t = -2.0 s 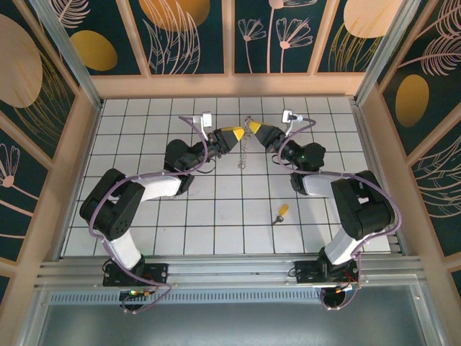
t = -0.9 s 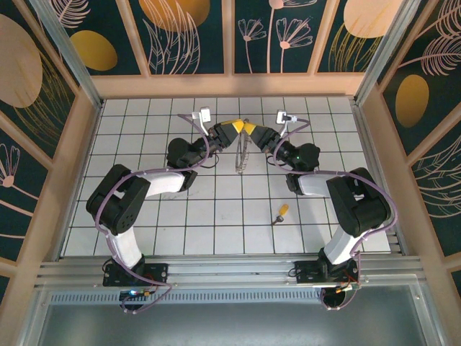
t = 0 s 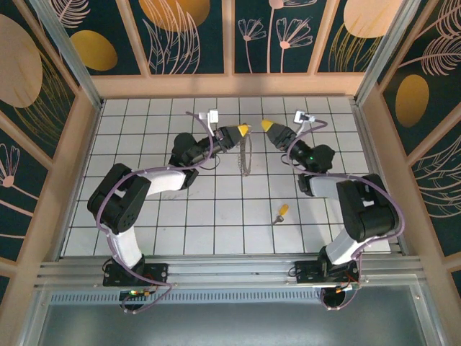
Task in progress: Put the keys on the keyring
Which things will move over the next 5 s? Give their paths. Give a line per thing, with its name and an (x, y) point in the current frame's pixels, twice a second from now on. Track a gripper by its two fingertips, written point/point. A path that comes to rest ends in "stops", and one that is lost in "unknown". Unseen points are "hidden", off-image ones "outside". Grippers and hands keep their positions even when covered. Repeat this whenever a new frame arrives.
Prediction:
large metal keyring with small rings: (246, 153) (250, 153) (253, 154) (256, 153) (256, 150) (255, 149) (253, 143) (248, 145) (246, 148) (249, 150) (252, 152)
robot's left gripper: (247, 127)/(247, 127) (258, 124)/(258, 124) (258, 129)/(258, 129) (258, 129)/(258, 129) (253, 128)/(256, 129) (241, 120)/(243, 121) (247, 127)/(248, 127) (248, 126)/(249, 126) (249, 124)/(250, 124) (251, 126)/(251, 126) (259, 131)/(259, 131)
robot's right gripper: (263, 121)/(264, 121) (268, 131)/(269, 129) (266, 134)/(267, 133) (263, 132)/(263, 131) (262, 131)/(262, 131) (263, 127)/(263, 127) (258, 124)/(258, 124) (254, 124)/(254, 124) (253, 125)/(253, 125) (260, 124)/(260, 124) (271, 134)/(272, 133)

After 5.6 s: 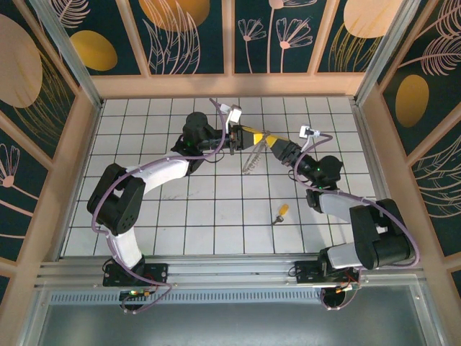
robot's left gripper: (262, 136)/(262, 136) (261, 134)/(261, 134) (261, 133)/(261, 133) (261, 133)/(261, 133) (260, 132)/(260, 132) (251, 126)/(254, 129) (244, 125)/(246, 126) (250, 131)/(251, 131) (254, 129)/(255, 130) (252, 130)/(253, 130) (251, 131)/(252, 131)
robot's right gripper: (269, 137)/(270, 137) (267, 136)/(268, 135) (270, 134)/(271, 134) (266, 133)/(267, 133) (264, 131)/(264, 131) (264, 131)/(264, 131) (265, 128)/(265, 128) (263, 124)/(263, 124) stops

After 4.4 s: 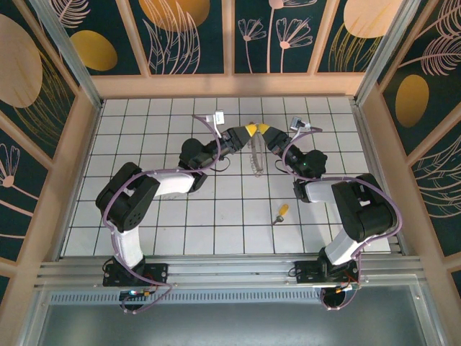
large metal keyring with small rings: (256, 151) (255, 149) (253, 149) (250, 149) (253, 152) (258, 146) (261, 153) (263, 158) (262, 159) (260, 157) (259, 150)
robot's left gripper: (255, 127)/(255, 127) (251, 132)/(252, 132) (251, 129)/(253, 129) (253, 126)/(253, 126) (258, 130)/(259, 130) (264, 122)/(264, 122) (265, 131)/(265, 131) (267, 134)/(267, 134) (268, 134)/(268, 134) (267, 133)/(267, 133) (251, 125)/(256, 129)
robot's right gripper: (261, 125)/(261, 125) (261, 125)/(261, 125) (258, 126)/(258, 126) (258, 126)/(258, 126) (274, 124)/(275, 124) (278, 136)/(280, 135) (274, 139)/(275, 137) (274, 137)/(274, 136) (271, 136)/(271, 135) (269, 135)/(269, 135) (271, 131)/(271, 131)

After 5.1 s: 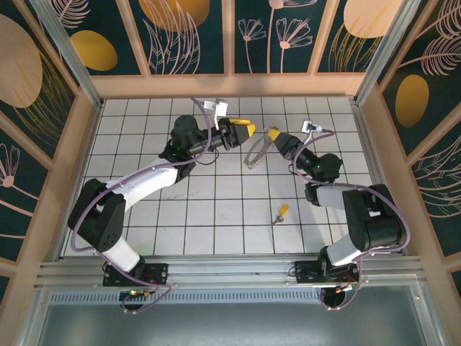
large metal keyring with small rings: (259, 149) (254, 150) (255, 146) (257, 146) (250, 149) (247, 152) (250, 150) (255, 148) (256, 154) (260, 158) (259, 158)
robot's left gripper: (250, 123)/(254, 126) (252, 127)/(254, 128) (256, 129)/(257, 130) (252, 130)/(254, 131) (249, 130)/(252, 131) (252, 126)/(254, 126) (253, 127)/(253, 127) (261, 121)/(261, 121) (262, 132)/(262, 132) stops
robot's right gripper: (271, 130)/(271, 130) (265, 127)/(265, 127) (261, 126)/(261, 126) (261, 126)/(261, 126) (261, 126)/(261, 126) (258, 128)/(258, 128) (259, 127)/(258, 128) (271, 131)/(272, 130) (269, 137)/(269, 136) (266, 137)/(266, 137) (264, 137)/(264, 136)

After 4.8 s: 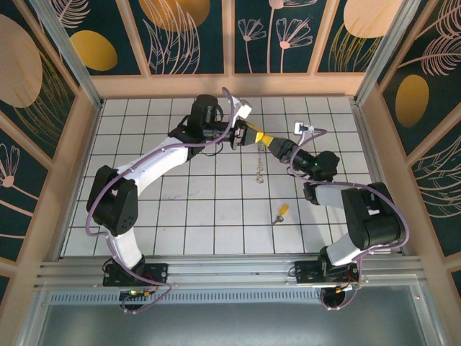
large metal keyring with small rings: (260, 159) (257, 157) (254, 156) (257, 148) (258, 146) (255, 151) (253, 152) (256, 148) (265, 152) (258, 155) (259, 157)
robot's left gripper: (263, 134)/(263, 134) (262, 132)/(263, 132) (262, 131)/(262, 131) (252, 125)/(259, 129) (246, 120)/(250, 121) (251, 126)/(254, 127) (254, 127)/(256, 127) (256, 126)/(256, 126) (262, 124)/(262, 124) (263, 133)/(263, 133) (264, 135)/(264, 136)
robot's right gripper: (264, 137)/(265, 137) (263, 136)/(264, 135) (263, 134)/(263, 134) (264, 132)/(264, 132) (266, 129)/(266, 129) (263, 128)/(263, 128) (261, 128)/(261, 128) (261, 127)/(261, 127) (274, 129)/(274, 129) (270, 135)/(271, 135) (269, 136)/(269, 136)

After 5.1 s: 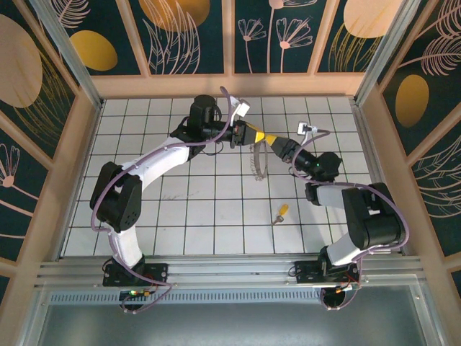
large metal keyring with small rings: (259, 157) (259, 154) (257, 153) (253, 151) (256, 149) (258, 146) (252, 151) (256, 150) (253, 152) (250, 154) (245, 157)
robot's left gripper: (263, 135)/(263, 135) (262, 133)/(262, 133) (253, 131)/(257, 135) (247, 124)/(249, 125) (251, 131)/(253, 131) (254, 130)/(255, 130) (256, 130)/(257, 130) (256, 130)/(256, 130) (256, 130)/(257, 130) (250, 136)/(250, 136) (242, 139)/(242, 139)
robot's right gripper: (268, 136)/(268, 136) (265, 133)/(265, 133) (266, 131)/(266, 131) (264, 128)/(264, 128) (264, 126)/(264, 126) (262, 127)/(262, 127) (261, 128)/(261, 128) (261, 128)/(261, 128) (267, 125)/(267, 125) (279, 143)/(284, 147) (275, 193)/(282, 198)

